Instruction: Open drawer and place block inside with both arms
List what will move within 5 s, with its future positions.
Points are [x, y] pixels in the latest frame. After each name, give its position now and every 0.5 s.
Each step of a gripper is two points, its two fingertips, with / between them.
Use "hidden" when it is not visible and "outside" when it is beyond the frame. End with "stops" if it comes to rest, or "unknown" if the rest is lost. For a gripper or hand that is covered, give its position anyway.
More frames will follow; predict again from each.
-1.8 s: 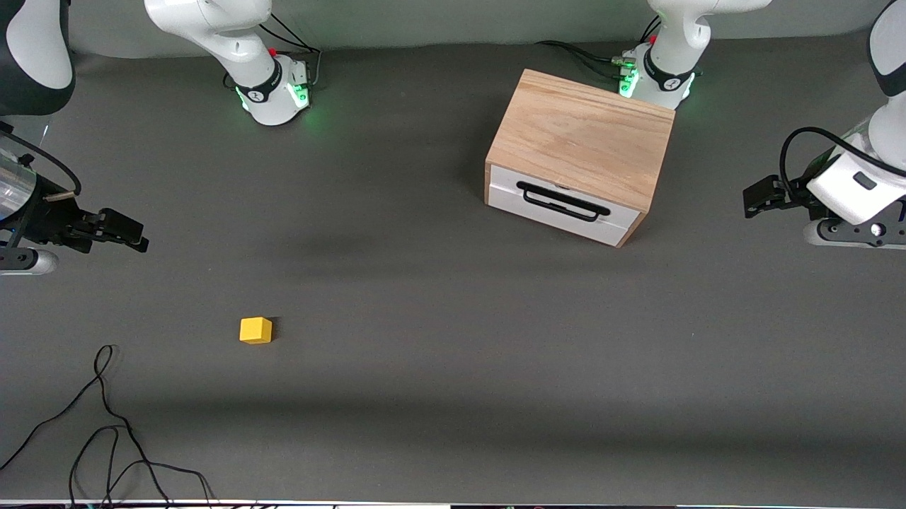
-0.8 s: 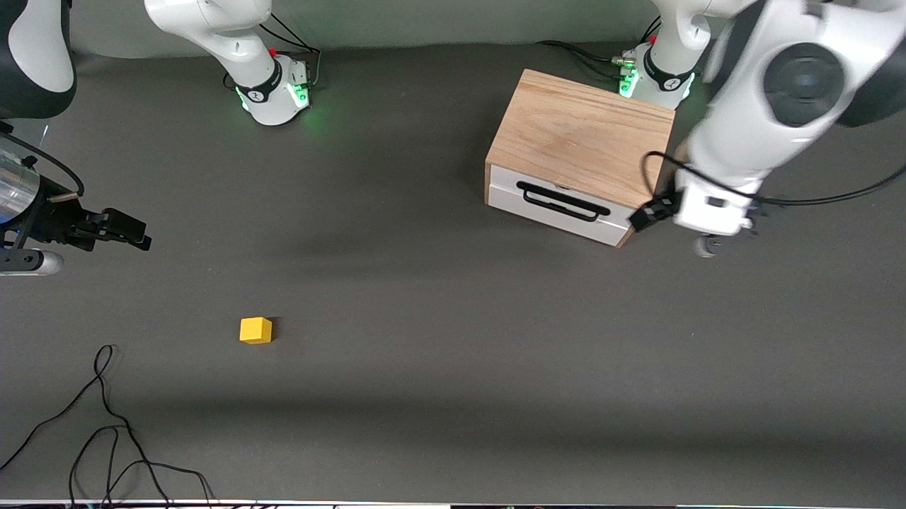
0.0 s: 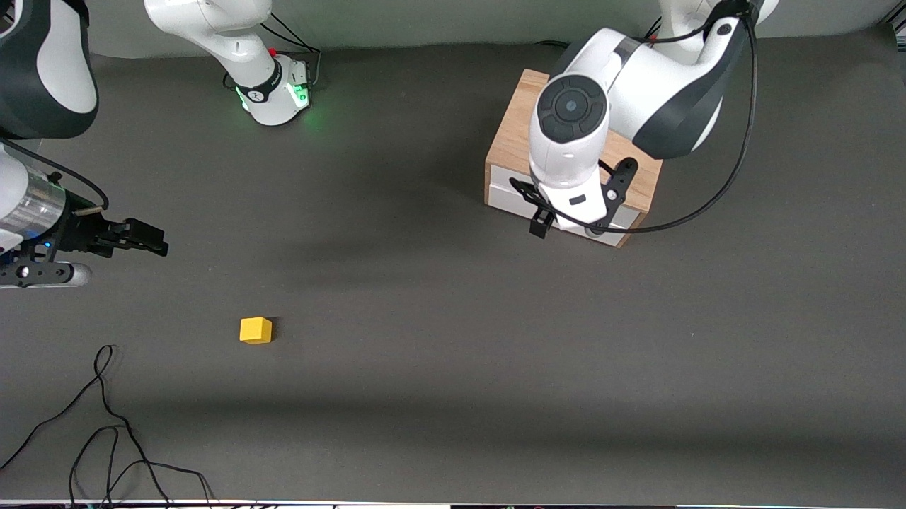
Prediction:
wooden drawer with white front: [572, 175] [572, 175] [572, 175] [572, 175] [572, 175] [572, 176] [570, 180] [568, 187] [561, 202] [555, 218] [548, 233]
robot's left gripper: [545, 225]/[567, 183] [551, 248]/[569, 208] [550, 250]/[565, 212] [547, 246]/[563, 209] [549, 242]/[564, 205] [549, 241]/[564, 205] [543, 251]/[558, 214] [535, 271]/[550, 234] [528, 287]/[543, 249] [520, 310]/[535, 274] [513, 324]/[528, 287]
robot's right gripper: [114, 252]/[165, 251] [133, 273]/[181, 273] [145, 286]/[192, 286] [157, 296]/[202, 295] [179, 312]/[223, 310] [201, 339]/[243, 337] [217, 338]/[256, 337] [227, 334]/[265, 334] [235, 332]/[272, 331] [241, 336]/[278, 334] [248, 336]/[274, 335]

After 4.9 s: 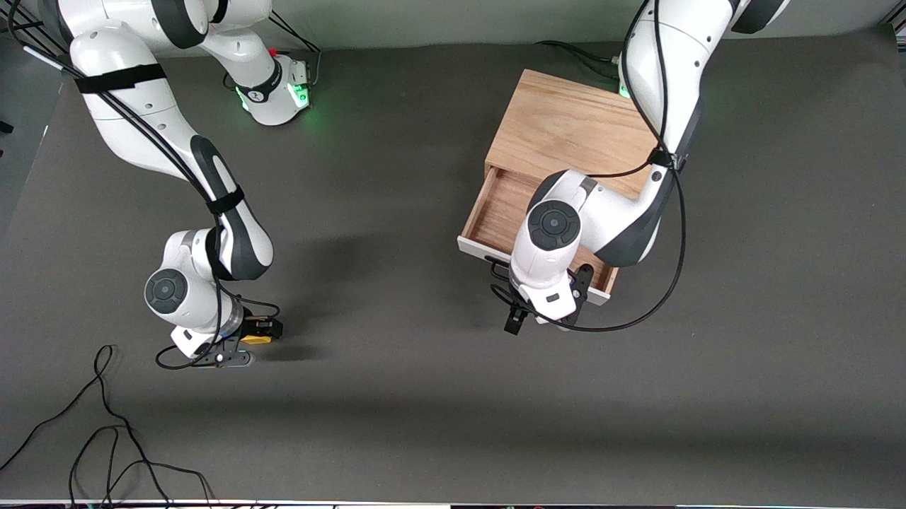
yellow block: [256, 331] [255, 331] [247, 331] [236, 309] [272, 278] [395, 242] [453, 236] [510, 230] [522, 226] stops
robot's left gripper: [513, 324]/[528, 287] [521, 340]/[535, 301] [617, 337]/[634, 291] [712, 273]/[750, 236] [757, 214]/[809, 196] [750, 193]/[805, 190] [749, 200]/[806, 200] [747, 208]/[804, 209] stops
robot's right gripper: [245, 336]/[275, 335] [250, 337]/[272, 336] [237, 337]/[260, 336] [225, 319]/[252, 318] [263, 286]/[292, 287] [389, 248]/[418, 253] [502, 226]/[528, 232] [510, 224]/[533, 232] [512, 220]/[533, 229] [511, 220]/[539, 231] [511, 217]/[548, 233]

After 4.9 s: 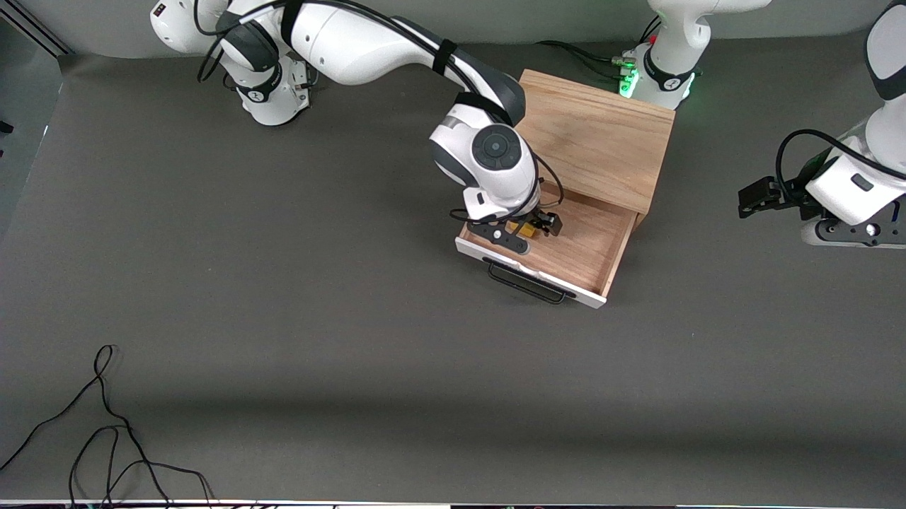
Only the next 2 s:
robot's right gripper: [510, 217]/[546, 232] [487, 237]/[527, 255] [358, 261]/[403, 279] [162, 272]/[205, 282] [108, 234]/[155, 245]

